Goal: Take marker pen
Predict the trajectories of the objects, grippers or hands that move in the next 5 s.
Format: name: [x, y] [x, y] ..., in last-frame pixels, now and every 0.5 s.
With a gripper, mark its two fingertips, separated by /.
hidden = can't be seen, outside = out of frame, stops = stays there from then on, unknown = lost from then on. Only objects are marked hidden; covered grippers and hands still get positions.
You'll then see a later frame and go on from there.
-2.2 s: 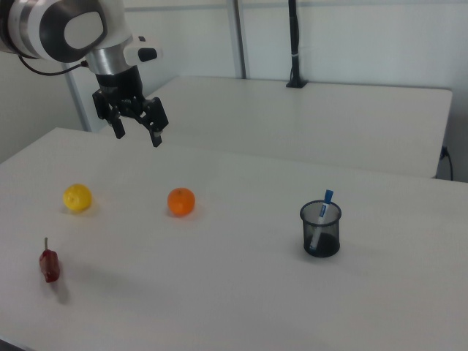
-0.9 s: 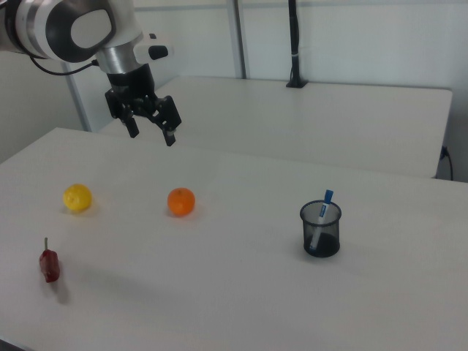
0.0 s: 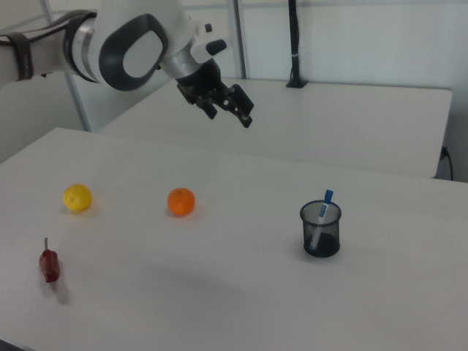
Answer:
blue and white marker pen: [321, 220] [321, 220] [321, 220] [321, 220] [321, 220] [321, 220] [324, 201] [327, 181] [329, 162] [291, 147] [244, 151]
gripper: [247, 123]/[216, 116] [289, 136]/[258, 129] [323, 161]/[294, 153] [334, 180]/[307, 172] [335, 190]/[316, 184] [338, 196]/[322, 191] [335, 197]/[330, 196] [338, 180]/[332, 179] [341, 132]/[335, 130] [323, 109]/[318, 108] [251, 126]/[245, 124]

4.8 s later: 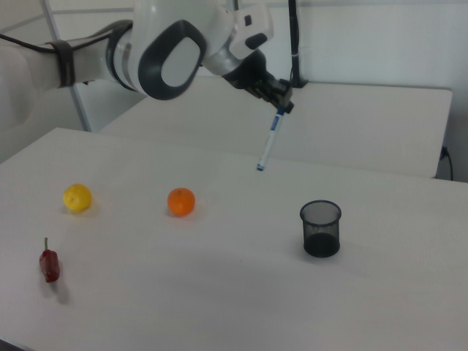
blue and white marker pen: [271, 139] [213, 165] [155, 192] [153, 214] [157, 234] [159, 239] [162, 245] stops
gripper: [290, 109]/[284, 107] [217, 140]/[212, 139] [177, 170]/[172, 167] [166, 200]/[161, 198] [179, 216]/[174, 214] [180, 226]/[175, 224] [183, 227]/[171, 223] [192, 215]/[165, 207] [187, 173]/[158, 164] [182, 156]/[153, 145] [176, 154]/[146, 144]

